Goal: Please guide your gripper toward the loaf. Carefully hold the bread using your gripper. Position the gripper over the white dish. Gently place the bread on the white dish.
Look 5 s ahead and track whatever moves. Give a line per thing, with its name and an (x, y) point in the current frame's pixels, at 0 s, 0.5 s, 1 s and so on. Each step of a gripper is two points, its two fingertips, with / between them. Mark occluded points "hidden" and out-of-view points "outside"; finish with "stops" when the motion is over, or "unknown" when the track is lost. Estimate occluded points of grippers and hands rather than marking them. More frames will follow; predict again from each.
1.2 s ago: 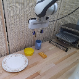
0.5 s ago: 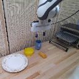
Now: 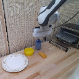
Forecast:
small golden bread loaf: (43, 55) (43, 55) (43, 55) (43, 55) (43, 55) (44, 55) (43, 48) (38, 44) (30, 47) (20, 52) (17, 60)
gripper: (45, 40)/(39, 41) (46, 45)/(41, 46) (48, 49)/(42, 50) (48, 53)/(42, 55) (48, 55)/(43, 57) (47, 55)/(44, 56) (47, 47)/(43, 48) (42, 42)/(38, 43) (33, 46)/(29, 47) (24, 52)/(19, 53) (19, 60)/(14, 62)

